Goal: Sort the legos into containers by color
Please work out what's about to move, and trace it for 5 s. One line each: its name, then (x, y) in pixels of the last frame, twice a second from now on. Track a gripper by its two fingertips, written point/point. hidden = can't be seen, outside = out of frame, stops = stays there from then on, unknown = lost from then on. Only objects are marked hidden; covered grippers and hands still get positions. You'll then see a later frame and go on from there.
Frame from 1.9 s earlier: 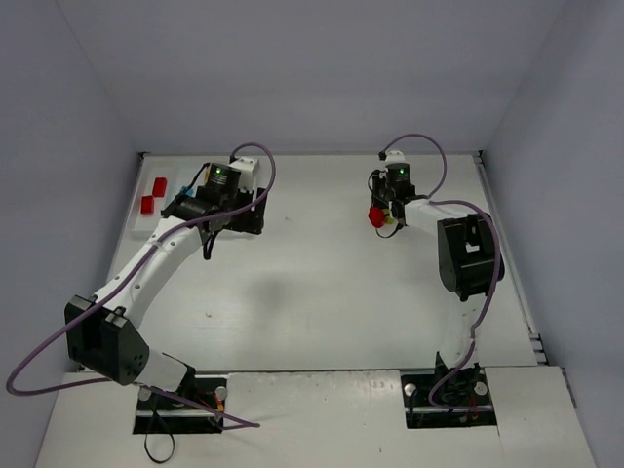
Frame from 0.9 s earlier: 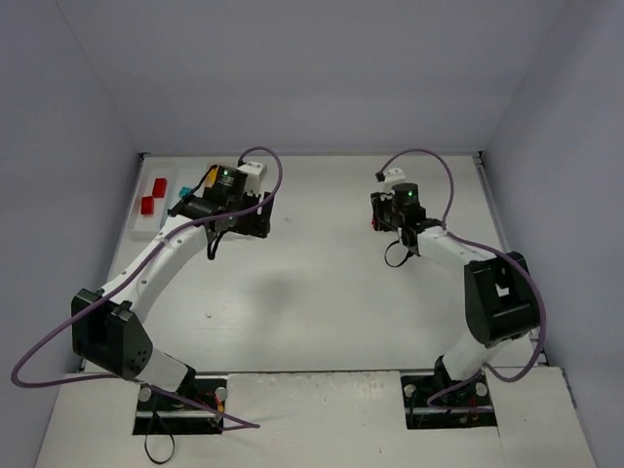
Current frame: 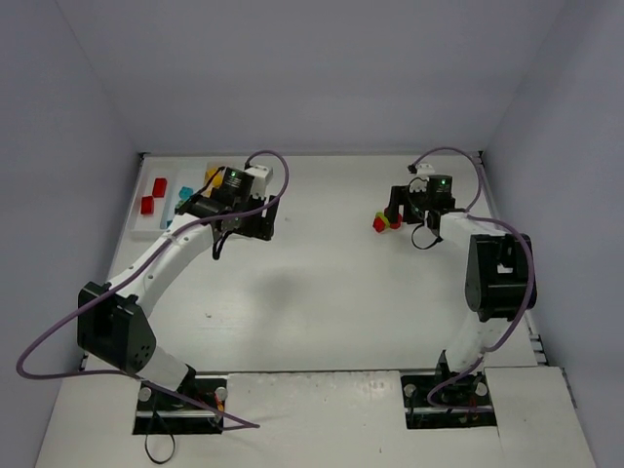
red oval lego: (393, 218) (388, 219) (380, 221) (377, 221) (376, 221) (374, 220) hidden (348, 245) (343, 247) (340, 251) (337, 253)
lime green curved lego: (383, 219) (377, 219) (370, 217) (368, 217) hidden hidden (348, 235) (345, 237) (337, 241) (334, 244) (331, 245)
small red sloped lego: (378, 224) (373, 224) (363, 217) (361, 216) (360, 216) (358, 217) (346, 229) (336, 236) (328, 239) (325, 243) (322, 245)
robot's left gripper: (249, 226)/(271, 232) (249, 226)/(272, 232) (250, 227)/(272, 233) (251, 227)/(273, 233) (252, 229)/(274, 235) (253, 229)/(274, 235) (256, 230)/(278, 236) (288, 230)/(305, 236) (307, 232)/(319, 236) (315, 238)/(326, 241) (319, 241)/(328, 243)
robot's right gripper: (386, 213)/(405, 211) (377, 214)/(394, 214) (364, 230)/(379, 228) (369, 223)/(391, 213) (365, 230)/(382, 212) (362, 230)/(373, 216) (359, 244)/(369, 232) (339, 254)/(350, 238) (333, 256)/(343, 238) (328, 260)/(338, 242) (325, 264)/(334, 244)

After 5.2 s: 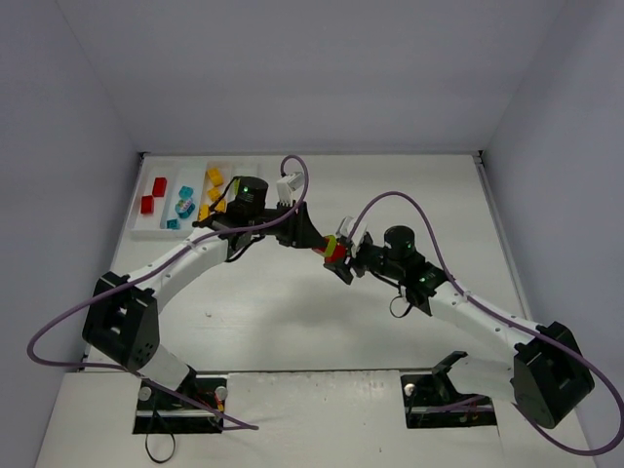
lime green curved lego: (330, 246) (328, 247) (325, 247) (325, 247) (324, 247) (326, 249) (328, 249) (329, 247) (328, 247) (321, 245) (313, 243)
small red sloped lego: (321, 246) (319, 247) (317, 247) (316, 247) (315, 247) (318, 248) (320, 249) (320, 249) (319, 248) (313, 247) (305, 245)
robot's left gripper: (322, 242)/(327, 243) (320, 243)/(324, 244) (317, 242)/(321, 243) (316, 242)/(320, 244) (315, 243)/(319, 244) (318, 245)/(322, 246) (320, 247)/(324, 248) (320, 246)/(324, 248) (319, 245)/(323, 246) (308, 242)/(313, 244) (303, 242)/(308, 243)

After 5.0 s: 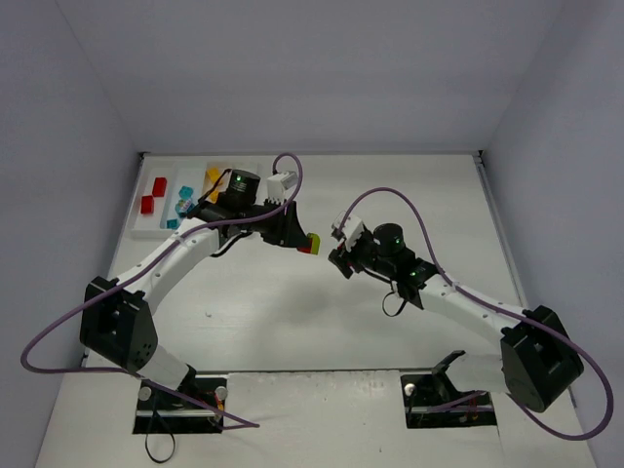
red oval lego: (342, 248) (339, 258) (335, 268) stops
lime green curved lego: (313, 244) (309, 238) (305, 232) (304, 232) (304, 238) (300, 237) hidden hidden hidden (330, 229) (343, 237)
small red sloped lego: (305, 246) (302, 240) (298, 234) (296, 234) (296, 239) (293, 238) hidden hidden hidden (297, 239) hidden
robot's left gripper: (304, 242)/(309, 244) (296, 233)/(300, 234) (294, 228)/(299, 230) (294, 227)/(299, 230) (294, 235)/(299, 241) (288, 234)/(293, 241) (294, 237)/(299, 244) (295, 237)/(299, 245) (295, 236)/(299, 243) (295, 235)/(300, 242) (261, 214)/(267, 218)
robot's right gripper: (329, 258)/(340, 242) (324, 268)/(335, 254) (320, 270)/(332, 259) (318, 266)/(334, 253) (324, 236)/(339, 227) (321, 233)/(335, 226) (306, 239)/(319, 232) (297, 240)/(308, 234) (299, 238)/(303, 236) (314, 231)/(318, 230) (345, 236)/(350, 235)

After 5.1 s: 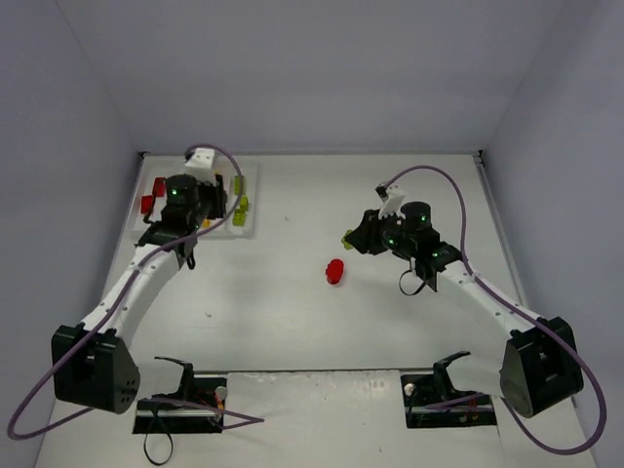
lime green curved lego: (348, 240) (348, 242) (345, 241) (341, 238) (336, 234) (332, 233) (332, 231) hidden hidden (300, 220) hidden
robot's left gripper: (217, 194)/(224, 195) (150, 184)/(156, 182) (147, 204)/(162, 199) (208, 180)/(230, 183) (292, 221)/(306, 242) (324, 237)/(333, 261) (324, 220)/(336, 243) (337, 230)/(340, 237) (332, 226)/(336, 233) (273, 210)/(280, 214) (245, 183)/(251, 184)
robot's right gripper: (347, 238)/(351, 237) (348, 240)/(352, 238) (346, 242)/(351, 240) (342, 237)/(346, 236) (336, 230)/(339, 229) (334, 231)/(337, 230) (333, 230)/(335, 229) (333, 231)/(335, 229) (332, 233)/(341, 228) (370, 214)/(383, 214) (370, 225)/(384, 225)

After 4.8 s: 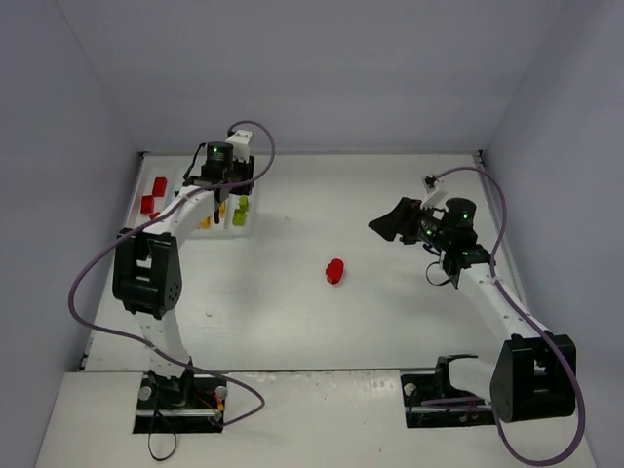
red oval lego: (334, 271) (334, 271) (334, 271) (334, 271) (334, 271) (332, 270) (270, 239) (186, 198) (159, 191) (157, 200) (158, 200)
robot's left gripper: (247, 183)/(254, 184) (245, 198)/(252, 200) (238, 193)/(252, 196) (285, 205)/(308, 216) (321, 260)/(343, 274) (334, 265)/(339, 267) (271, 215)/(282, 218) (160, 189)/(170, 187) (153, 184)/(163, 182) (144, 193)/(164, 190) (142, 168)/(169, 161)
robot's right gripper: (370, 225)/(384, 225) (370, 225)/(384, 225) (370, 226)/(384, 225) (374, 228)/(390, 227) (380, 241)/(397, 241) (380, 245)/(398, 245) (380, 247)/(398, 246) (378, 249)/(395, 248) (375, 253)/(392, 253) stops

